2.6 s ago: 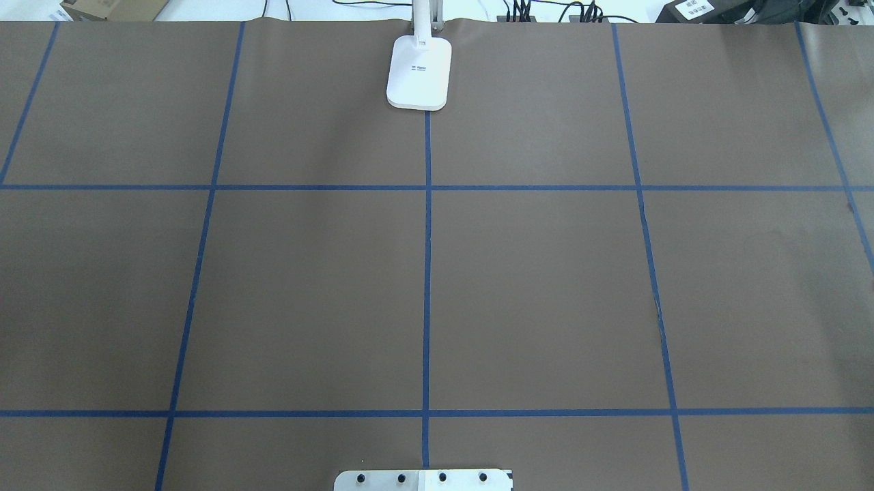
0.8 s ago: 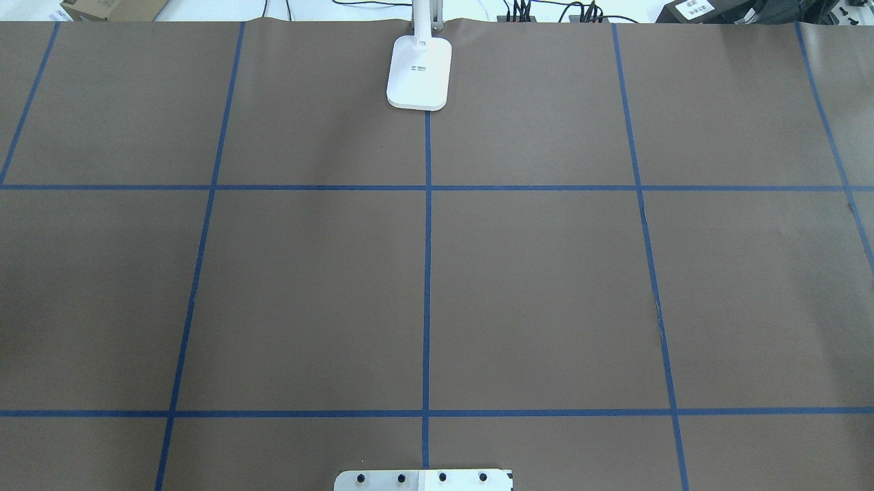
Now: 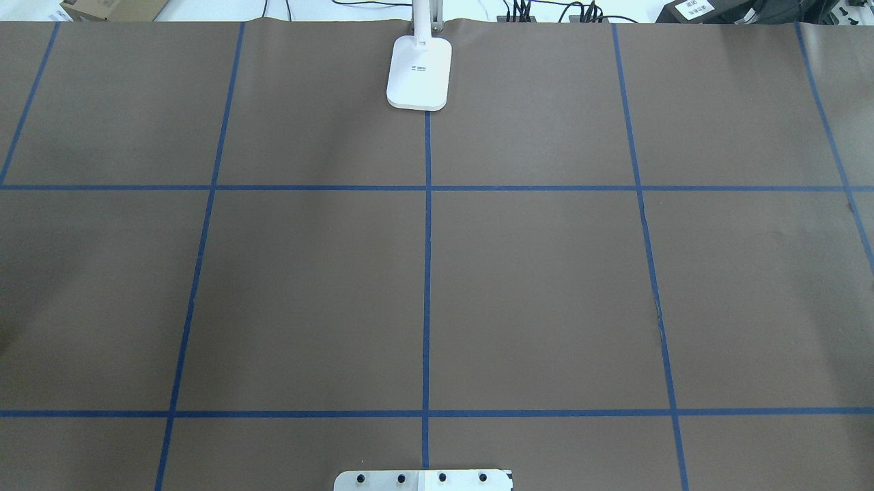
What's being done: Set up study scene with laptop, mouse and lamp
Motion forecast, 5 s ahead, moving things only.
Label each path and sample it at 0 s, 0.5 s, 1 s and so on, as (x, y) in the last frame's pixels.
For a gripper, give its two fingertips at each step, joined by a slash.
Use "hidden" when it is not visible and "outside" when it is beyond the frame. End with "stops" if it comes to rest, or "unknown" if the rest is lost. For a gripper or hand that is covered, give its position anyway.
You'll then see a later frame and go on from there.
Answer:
grey open laptop: hidden (35, 232) (134, 183) (284, 200) (369, 196) (406, 187) (414, 173) (411, 165) stops
robot's left gripper: outside outside (49, 90)/(51, 86) (270, 124)/(272, 120) (374, 121)/(375, 118) (415, 110)/(415, 107) (425, 97)/(425, 94) (422, 92)/(422, 89) (417, 91)/(417, 88) (409, 106)/(412, 76) (366, 114)/(373, 75)

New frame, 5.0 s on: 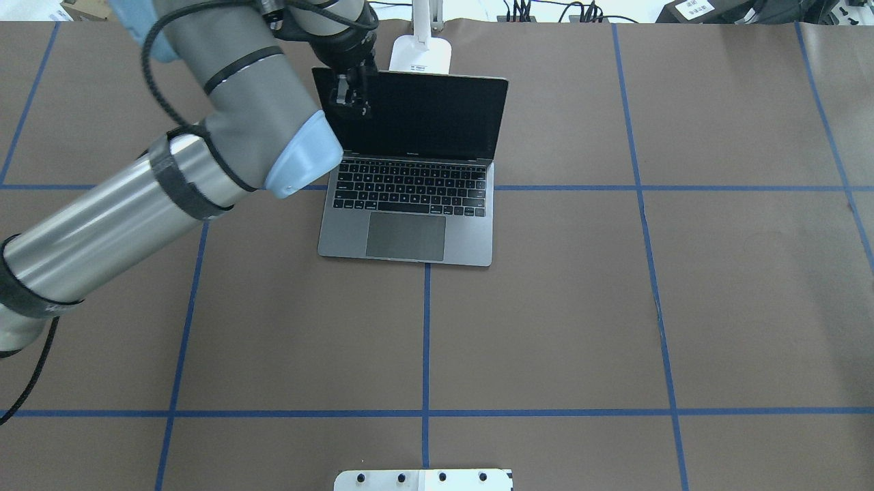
robot's left gripper: (365, 114)/(372, 75) (247, 151)/(272, 112) (77, 177)/(140, 144) outside outside outside outside outside outside stops

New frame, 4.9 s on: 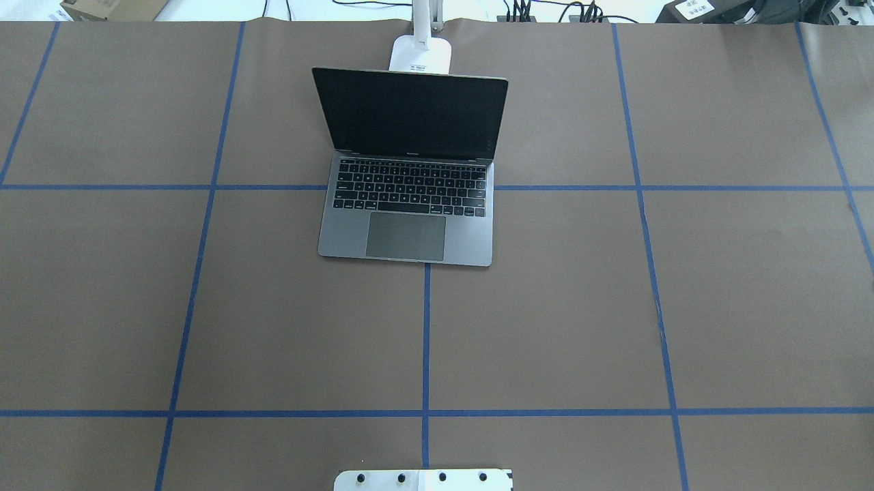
black mouse pad: hidden hidden hidden hidden hidden hidden (866, 232) (814, 235) (716, 242) (646, 240) (605, 219)
robot's right gripper: outside outside outside outside outside outside outside (843, 206)/(843, 206) (726, 197)/(726, 197) (643, 193)/(643, 193) (593, 166)/(593, 166)

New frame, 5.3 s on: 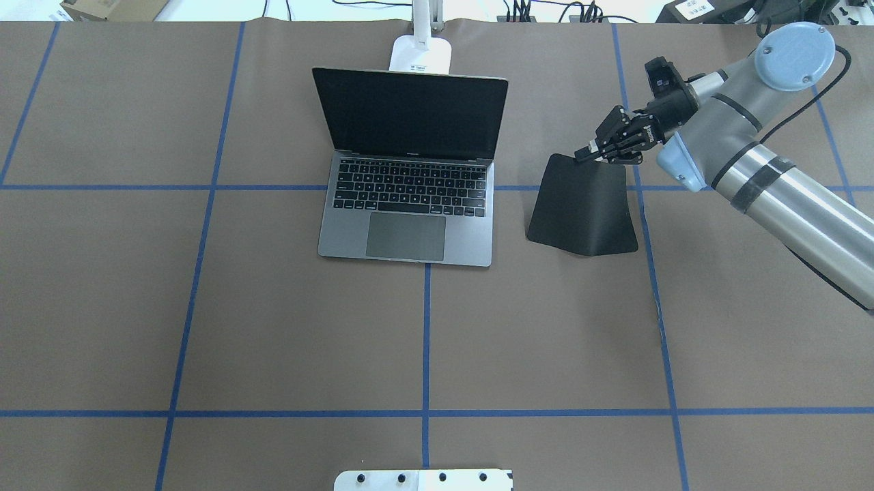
black mouse pad: (583, 207) (566, 211) (559, 217) stops
robot's right gripper: (575, 158)/(575, 158) (547, 151)/(551, 159) (531, 130)/(537, 144) (547, 121)/(554, 137) (619, 147)/(631, 166) (711, 189)/(730, 204) (798, 205)/(821, 210) (856, 196)/outside outside outside outside

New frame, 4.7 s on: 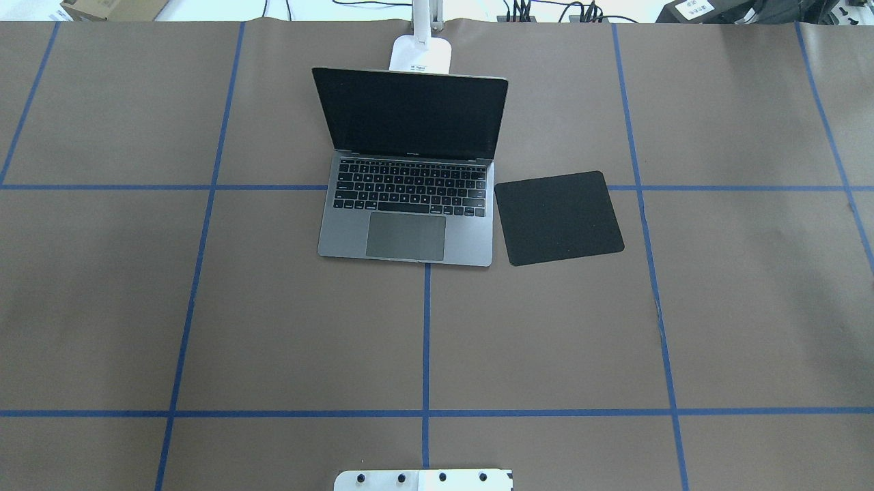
robot's left gripper: outside outside outside outside outside outside outside outside outside outside outside/(18, 484)

